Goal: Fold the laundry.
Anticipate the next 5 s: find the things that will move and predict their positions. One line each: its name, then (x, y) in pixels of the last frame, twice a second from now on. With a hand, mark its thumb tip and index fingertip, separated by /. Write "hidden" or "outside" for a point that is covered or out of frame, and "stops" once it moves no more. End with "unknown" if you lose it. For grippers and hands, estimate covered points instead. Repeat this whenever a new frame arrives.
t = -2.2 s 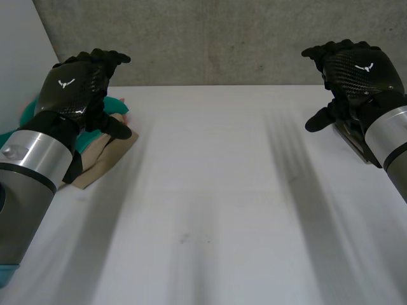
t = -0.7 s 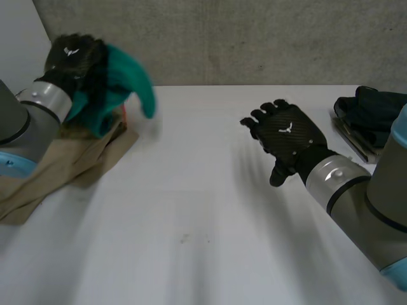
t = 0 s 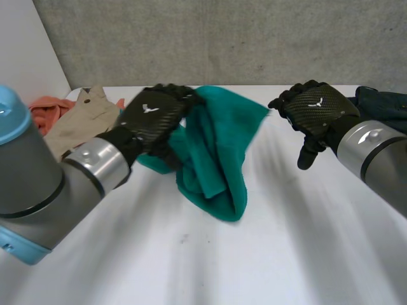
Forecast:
green towel: (207, 151) (189, 167) (187, 166) (176, 151) (174, 133) (200, 135) (216, 178) (219, 189) (220, 188) (223, 184) (223, 177)
left robot hand: (178, 167)/(203, 102) (177, 165)/(203, 107) (183, 168)/(203, 129) (186, 136)/(198, 119) (158, 101)/(170, 80) (137, 114)/(149, 88) (141, 181)/(151, 146) (132, 193)/(145, 147) (141, 184)/(149, 168) (135, 157)/(140, 142) (142, 175)/(150, 155)
right robot hand: (303, 167)/(270, 105) (314, 149)/(281, 85) (293, 193)/(264, 137) (262, 205)/(244, 151) (231, 171)/(226, 126) (275, 102)/(262, 76) (298, 145)/(277, 113) (335, 169)/(308, 127) (317, 168)/(300, 146) (326, 154)/(314, 144) (342, 154)/(328, 140)

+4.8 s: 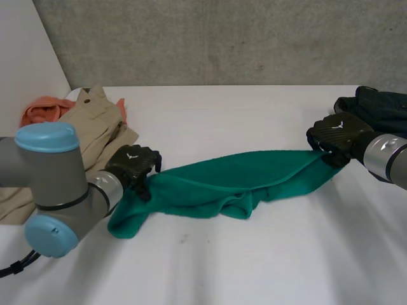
green towel: (223, 184) (230, 169) (232, 127) (219, 105) (219, 173) (223, 165) (236, 134) (240, 142) (241, 164) (241, 187) (242, 190)
left robot hand: (148, 199)/(158, 170) (136, 150)/(143, 135) (129, 116)/(137, 101) (124, 116)/(135, 94) (122, 167)/(135, 132) (114, 179)/(123, 155) (81, 109)/(87, 84) (106, 99)/(114, 84) (104, 153)/(116, 134) (103, 208)/(118, 183) (113, 209)/(130, 174)
right robot hand: (327, 160)/(314, 148) (350, 140)/(334, 125) (338, 108)/(321, 91) (321, 114)/(306, 94) (324, 191)/(308, 169) (347, 172)/(332, 154) (390, 114)/(377, 98) (354, 109)/(342, 91) (358, 149)/(344, 132) (361, 190)/(345, 173) (357, 198)/(338, 172)

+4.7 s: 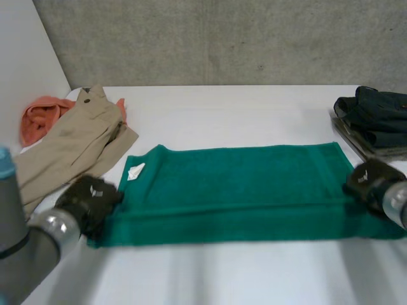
green towel: (242, 196) (243, 186) (244, 176) (244, 176) (244, 176) (250, 177) (259, 181) (250, 185) (226, 188) (212, 186) (207, 190)
left robot hand: (102, 230)/(119, 203) (120, 195)/(138, 155) (138, 160)/(156, 106) (140, 180)/(157, 121) (139, 179)/(156, 119) (139, 180)/(157, 120) (136, 177)/(154, 115) (141, 171)/(159, 107) (162, 166)/(181, 102) (154, 168)/(173, 100) (166, 167)/(179, 101)
right robot hand: (362, 207)/(346, 189) (353, 193)/(332, 160) (344, 179)/(319, 130) (374, 196)/(357, 160) (401, 191)/(388, 160) (379, 193)/(364, 169) (363, 171)/(348, 151) (303, 161)/(283, 134) (288, 212)/(266, 170) (213, 184)/(193, 162) (229, 185)/(209, 126)

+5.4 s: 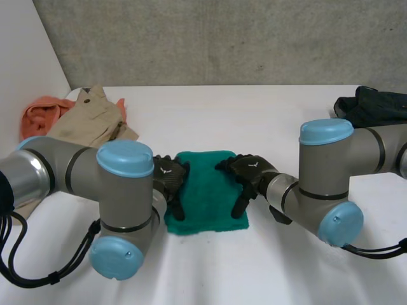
green towel: (207, 192) (207, 192) (206, 187) (206, 186) (205, 184) (204, 179) (266, 98) (387, 97) (388, 100) (388, 103) (388, 106)
left robot hand: (181, 218)/(188, 165) (188, 170)/(212, 103) (194, 179)/(219, 112) (194, 179)/(218, 113) (194, 180)/(218, 114) (192, 181)/(216, 115) (195, 158)/(221, 85) (203, 168)/(231, 95) (207, 169)/(236, 95) (150, 134)/(164, 60) (93, 100)/(91, 25)
right robot hand: (235, 216)/(216, 167) (231, 213)/(206, 157) (221, 222)/(198, 184) (222, 224)/(198, 181) (223, 222)/(197, 177) (216, 205)/(198, 173) (279, 90)/(263, 60) (406, 108)/(402, 87) outside outside (322, 109)/(302, 41)

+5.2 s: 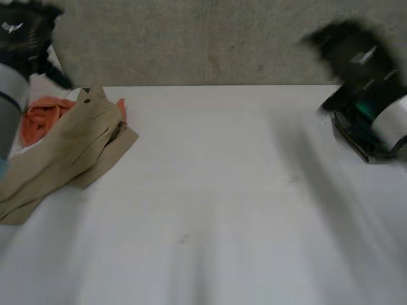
khaki shorts: (67, 156) (72, 152) (139, 173) (198, 197) (195, 193) (215, 174) (220, 186) (219, 192) (210, 190) (205, 190) (205, 189)
left robot hand: (70, 86)/(62, 11) (80, 140)/(91, 108) (174, 171)/(198, 138) (178, 240)/(205, 187) (138, 245)/(154, 204) (126, 164)/(133, 139) (150, 184)/(162, 140) (161, 188)/(173, 146) (151, 176)/(161, 146) (147, 174)/(157, 139) (147, 165)/(156, 137)
right robot hand: (322, 109)/(302, 41) (288, 202)/(255, 144) (322, 174)/(297, 112) (313, 211)/(282, 152) (289, 226)/(262, 187) (321, 156)/(298, 130) (312, 169)/(287, 125) (298, 182)/(276, 133) (285, 189)/(269, 152) (284, 181)/(271, 155) (284, 176)/(270, 156)

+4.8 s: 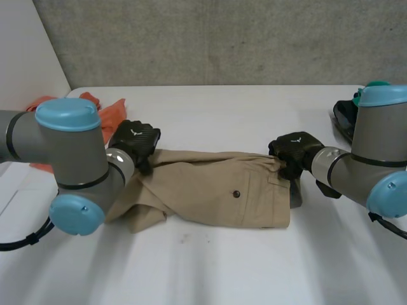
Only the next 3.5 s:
khaki shorts: (205, 189) (206, 189) (202, 155) (205, 107) (212, 54) (221, 116) (224, 149) (224, 169)
left robot hand: (148, 172)/(156, 141) (146, 157)/(155, 133) (131, 116)/(139, 95) (118, 70)/(126, 53) (108, 23)/(115, 10) (134, 122)/(145, 95) (147, 152)/(158, 126) (135, 200)/(148, 176)
right robot hand: (284, 174)/(271, 154) (285, 178)/(270, 157) (301, 127)/(283, 104) (310, 82)/(292, 57) (316, 41)/(298, 16) (299, 144)/(285, 113) (287, 204)/(278, 177) (303, 211)/(288, 192)

